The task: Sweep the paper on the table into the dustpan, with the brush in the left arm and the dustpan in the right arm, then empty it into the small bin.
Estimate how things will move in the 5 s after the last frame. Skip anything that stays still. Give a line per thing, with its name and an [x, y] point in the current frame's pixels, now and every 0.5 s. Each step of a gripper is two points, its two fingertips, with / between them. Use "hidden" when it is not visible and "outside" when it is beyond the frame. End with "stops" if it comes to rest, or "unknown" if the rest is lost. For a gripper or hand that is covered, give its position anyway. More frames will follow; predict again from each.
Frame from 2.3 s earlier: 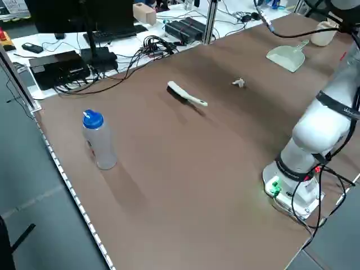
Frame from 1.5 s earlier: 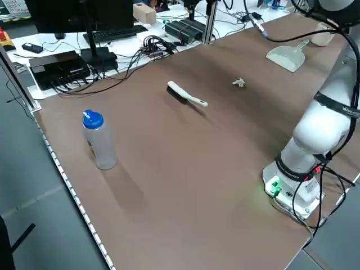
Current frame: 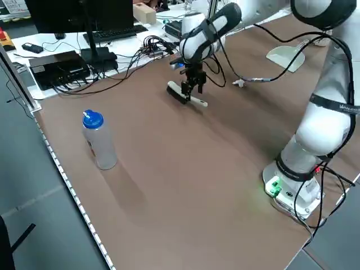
white brush with black bristles: [184, 94] [183, 95] [181, 95] [183, 94] [190, 91] [199, 88] [214, 87] [229, 87] [237, 87] [244, 87] [251, 85]
pale green dustpan: [287, 57] [287, 57] [287, 57] [287, 57] [287, 57] [287, 57] [287, 57] [287, 57] [283, 58] [278, 59] [271, 62]
left gripper: [187, 101]/[201, 93] [189, 103]/[199, 97] [191, 105]/[197, 100] [195, 104]/[198, 100] [201, 100]/[204, 96] [209, 95]/[212, 91] [226, 94]/[228, 90] [242, 93]/[244, 89] [250, 93]/[252, 89] [257, 93]/[260, 89] [265, 92]/[267, 88]
right gripper: [304, 18]/[319, 24] [302, 25]/[317, 32] [300, 32]/[315, 39] [298, 37]/[313, 44] [297, 40]/[311, 46] [297, 43]/[309, 47] [299, 43]/[307, 46] [301, 43]/[305, 46] [297, 44]/[301, 46] [293, 45]/[297, 47] [286, 48]/[290, 50]

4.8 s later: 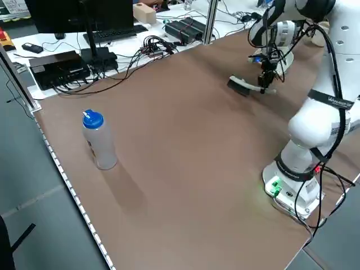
white brush with black bristles: [248, 87] [255, 83] [260, 80] [264, 79] [262, 74] [258, 69] [240, 71] [219, 75] [197, 79] [196, 89] [198, 96]
pale green dustpan: [276, 60] [264, 66] [262, 67] [262, 68] [263, 69] [264, 70] [265, 65] [266, 59] [267, 53] [271, 42] [273, 34]
crumpled white paper: [241, 82] hidden hidden [261, 73] [261, 72] [262, 72] [263, 67] [264, 61] [265, 54] [269, 42] [272, 34]
left gripper: [262, 93]/[264, 89] [269, 91]/[271, 86] [273, 87]/[276, 83] [278, 86]/[280, 82] [276, 82]/[278, 79] [272, 78]/[274, 74] [253, 80]/[256, 76] [230, 84]/[233, 80] [208, 89]/[211, 84] [207, 97]/[210, 93] [209, 104]/[212, 99]
right gripper: [291, 46]/[295, 48] [279, 52]/[283, 54] [277, 53]/[281, 56] [277, 54]/[281, 57] [278, 55]/[282, 58] [279, 57]/[283, 59] [280, 53]/[284, 55] [281, 47]/[285, 50] [282, 42]/[286, 45] [288, 32]/[292, 35] [292, 25]/[296, 28]

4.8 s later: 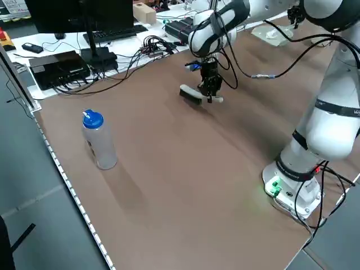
pale green dustpan: [273, 34] hidden hidden hidden hidden hidden hidden hidden hidden hidden [323, 10]
left gripper: [209, 103]/[212, 98] [208, 106]/[211, 101] [207, 108]/[210, 104] [204, 108]/[210, 103] [199, 104]/[210, 98] [196, 94]/[211, 88] [198, 65]/[214, 59] [201, 35]/[217, 31] [201, 20]/[218, 16] [201, 14]/[218, 10] [200, 8]/[219, 5]

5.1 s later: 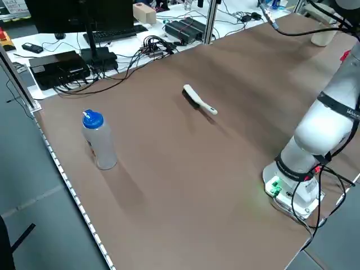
pale green dustpan: [323, 10] [322, 10] [321, 9] [317, 7] [310, 7] [300, 12] [294, 19] [293, 30] [295, 43] [294, 50] [293, 54]
right gripper: outside outside outside outside [333, 11]/[336, 13] [322, 14]/[325, 17] [316, 19]/[319, 22] [311, 26]/[315, 29] [308, 34]/[311, 37] [306, 38]/[309, 41] [304, 41]/[308, 44]

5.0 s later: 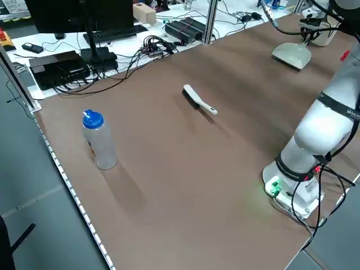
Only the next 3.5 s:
right gripper: [304, 41]/[308, 44] [302, 40]/[310, 44] [300, 39]/[311, 44] [301, 33]/[314, 39] [306, 19]/[321, 24] [307, 16]/[323, 21] stops

